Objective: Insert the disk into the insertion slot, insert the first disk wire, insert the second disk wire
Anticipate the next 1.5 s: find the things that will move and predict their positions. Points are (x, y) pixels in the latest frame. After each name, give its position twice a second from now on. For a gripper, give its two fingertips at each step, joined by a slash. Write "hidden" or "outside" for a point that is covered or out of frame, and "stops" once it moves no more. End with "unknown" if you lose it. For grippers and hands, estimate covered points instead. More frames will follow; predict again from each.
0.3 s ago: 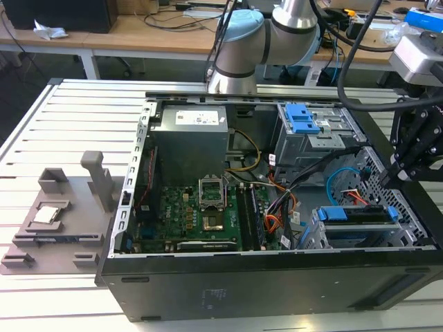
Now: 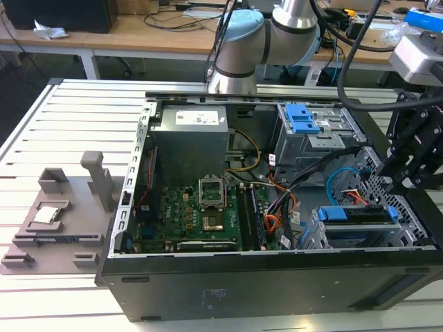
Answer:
gripper: (387, 178)/(391, 186) (383, 170)/(391, 185) (379, 164)/(387, 179) (378, 162)/(385, 177)

